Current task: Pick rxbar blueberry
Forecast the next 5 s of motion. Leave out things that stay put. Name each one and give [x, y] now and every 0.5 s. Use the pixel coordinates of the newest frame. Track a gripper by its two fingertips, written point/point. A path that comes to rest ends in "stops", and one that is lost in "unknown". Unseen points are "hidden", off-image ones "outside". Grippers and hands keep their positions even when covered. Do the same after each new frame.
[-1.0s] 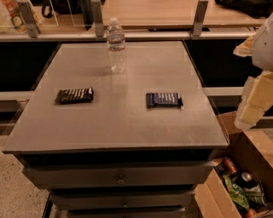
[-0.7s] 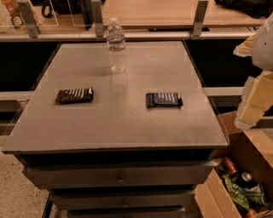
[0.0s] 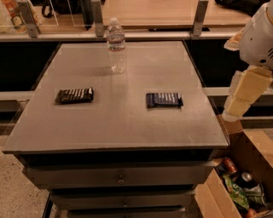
robot gripper: [229, 118]/[226, 46] [209, 114]/[205, 49] [195, 113]/[190, 54] [186, 114]/[181, 60] [184, 113]/[177, 66] [182, 116]/[175, 72] [180, 118]/[173, 75] [176, 117]/[172, 82] [174, 115]/[171, 89] [174, 108]/[172, 92] [174, 108]/[172, 93]

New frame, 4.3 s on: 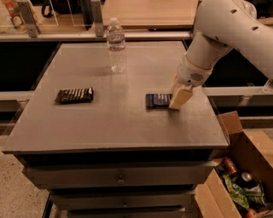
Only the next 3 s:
blue snack bar: [164, 101] [164, 102] [163, 103] [163, 101] [163, 96] [163, 91] [163, 87]
robot gripper: [174, 108]/[172, 92] [174, 108]/[172, 93] [174, 109]/[172, 93] [174, 108]/[172, 92] [174, 103]/[172, 87] [174, 98]/[172, 82] [175, 95]/[172, 78]

